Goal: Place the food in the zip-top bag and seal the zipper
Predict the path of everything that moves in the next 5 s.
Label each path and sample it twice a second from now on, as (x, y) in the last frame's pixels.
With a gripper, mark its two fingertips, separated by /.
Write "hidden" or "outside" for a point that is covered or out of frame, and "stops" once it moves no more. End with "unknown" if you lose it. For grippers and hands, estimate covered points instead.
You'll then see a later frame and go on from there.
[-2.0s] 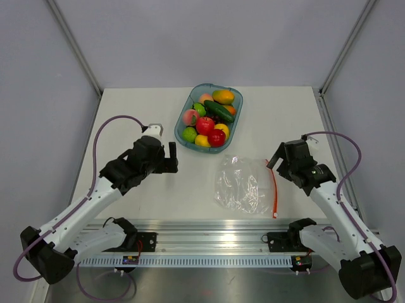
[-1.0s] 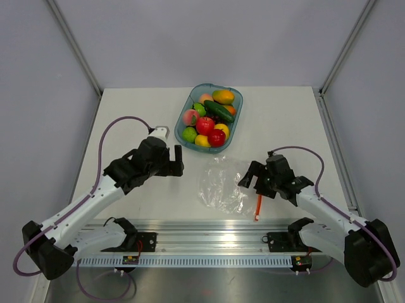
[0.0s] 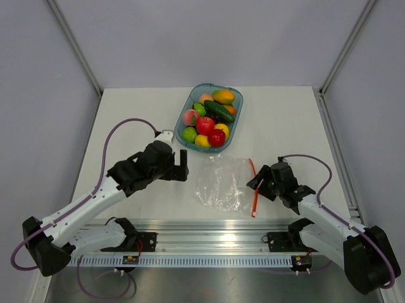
clear zip-top bag with orange zipper: (225, 185) (218, 183) (218, 183) (213, 181) (212, 180) (209, 179) (207, 176) (206, 174) (210, 172) (214, 168) (217, 168)
robot's left gripper: (166, 168)/(188, 171) (167, 169)/(189, 173) (170, 171)/(192, 175) (173, 174)/(194, 179) (183, 174)/(203, 179) (205, 161)/(221, 165) (204, 172)/(217, 176) (211, 179)/(219, 182) (216, 179)/(216, 179) (216, 174)/(216, 174) (213, 173)/(214, 174)
robot's right gripper: (248, 184)/(258, 191) (247, 185)/(248, 186) (242, 182)/(252, 188) (241, 184)/(242, 184) (238, 177)/(238, 177) (229, 179)/(229, 179) (225, 174)/(225, 174) (220, 170)/(220, 170) (223, 169)/(233, 173) (235, 168)/(250, 174) (237, 172)/(237, 172)

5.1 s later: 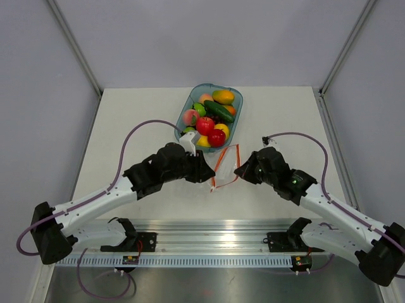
clear zip-top bag with orange zipper: (217, 169) (214, 170) (220, 170) (234, 167) (256, 167) (256, 174) (259, 173) (263, 169) stops
robot's left gripper: (211, 173)/(215, 174) (207, 159)/(221, 163) (215, 159)/(224, 162) (217, 162)/(217, 162) (244, 154)/(244, 154) (225, 155)/(238, 159) (204, 130)/(220, 134) (197, 132)/(218, 136) (207, 129)/(227, 135) (207, 132)/(226, 138) (212, 135)/(226, 140)
robot's right gripper: (236, 171)/(236, 171) (230, 160)/(230, 160) (228, 160)/(228, 160) (260, 158)/(260, 158) (275, 148)/(275, 148) (266, 159)/(266, 159) (258, 153)/(258, 153) (262, 150)/(262, 150) (265, 154)/(265, 154) stops

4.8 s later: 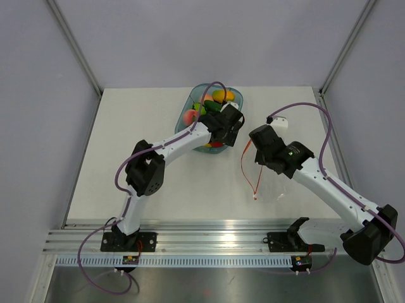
clear zip-top bag with orange zipper: (266, 172) (262, 168) (256, 164) (248, 159) (242, 154) (238, 151) (239, 153) (242, 153) (244, 154) (256, 150) (263, 143)
dark red apple: (216, 139) (216, 135) (213, 131) (213, 131) (223, 138) (226, 141) (239, 152) (244, 158) (245, 159) (254, 157) (269, 158)
robot's left gripper: (210, 134)/(227, 140) (211, 135)/(225, 139) (204, 128)/(219, 132) (204, 123)/(219, 126) (215, 135)/(228, 136) (219, 139)/(231, 139) (219, 145)/(237, 146) (214, 150)/(229, 153) (229, 153)/(229, 153) (248, 150)/(248, 150) (242, 146)/(242, 146)
robot's right gripper: (263, 156)/(263, 156) (262, 156)/(262, 156) (251, 147)/(251, 147) (240, 141)/(240, 141) (236, 136)/(236, 136) (237, 135)/(237, 135) (239, 137)/(239, 137) (246, 140)/(246, 140) (255, 145)/(255, 145) (273, 145)/(273, 145) (285, 133)/(285, 133)

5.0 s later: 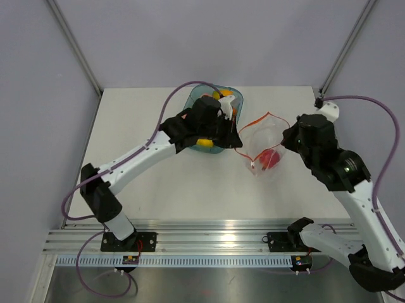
clear zip-top bag with orange zipper: (263, 143) (260, 151) (262, 150) (260, 150) (258, 150) (258, 152) (260, 154) stops
dark red apple: (270, 158) (257, 158) (269, 163) (267, 160) (268, 161) (271, 162) stops
robot's left gripper: (242, 146)/(242, 146) (240, 166)/(240, 166) (252, 151)/(252, 151) (239, 149)/(239, 149) (227, 150)/(227, 150) (224, 149)/(236, 153) (225, 136)/(236, 140) (196, 122)/(216, 124) (194, 125)/(213, 125) (196, 128)/(215, 127) (198, 127)/(216, 125)
robot's right gripper: (285, 133)/(285, 133) (279, 154)/(279, 154) (286, 139)/(286, 139) (268, 144)/(268, 144) (264, 140)/(264, 140) (266, 137)/(266, 137) (265, 139)/(265, 139) (264, 140)/(264, 140) stops

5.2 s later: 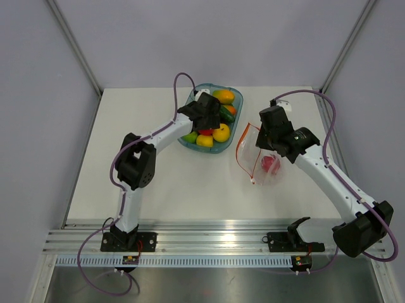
clear zip-top bag with orange zipper: (259, 157) (258, 157) (255, 157) (252, 156) (248, 154) stops
dark red apple: (270, 164) (270, 164) (269, 165) (267, 164) (261, 162) (256, 161) stops
bright red tomato: (206, 127) (206, 126) (212, 128) (236, 142) (240, 147) (244, 156) (249, 169) stops
robot's left gripper: (199, 126)/(215, 125) (198, 127)/(215, 126) (200, 123)/(218, 123) (228, 139)/(243, 142) (234, 147)/(248, 149) (234, 147)/(250, 150) (229, 143)/(244, 148) (187, 120)/(206, 119) (179, 116)/(199, 118) (184, 115)/(201, 117) (187, 116)/(200, 118)
robot's right gripper: (261, 141)/(261, 141) (259, 140)/(259, 140) (255, 141)/(255, 141) (253, 138)/(253, 138) (253, 136)/(253, 136) (254, 137)/(254, 137) stops

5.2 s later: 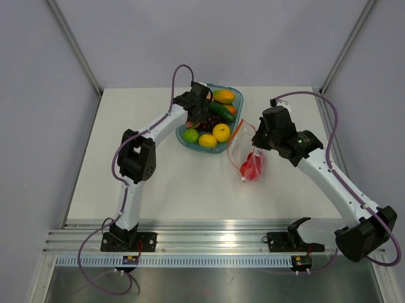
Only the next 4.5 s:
pink peach with green leaf: (192, 120) (196, 116) (223, 132) (234, 149) (239, 153) (239, 152) (240, 152) (244, 147) (247, 145) (247, 145)
robot's left gripper: (187, 117)/(201, 119) (187, 113)/(202, 115) (212, 129)/(227, 133) (230, 138)/(245, 142) (228, 138)/(244, 143) (188, 126)/(203, 126) (185, 133)/(200, 134) (197, 130)/(213, 133) (199, 138)/(216, 141) (201, 139)/(216, 142)

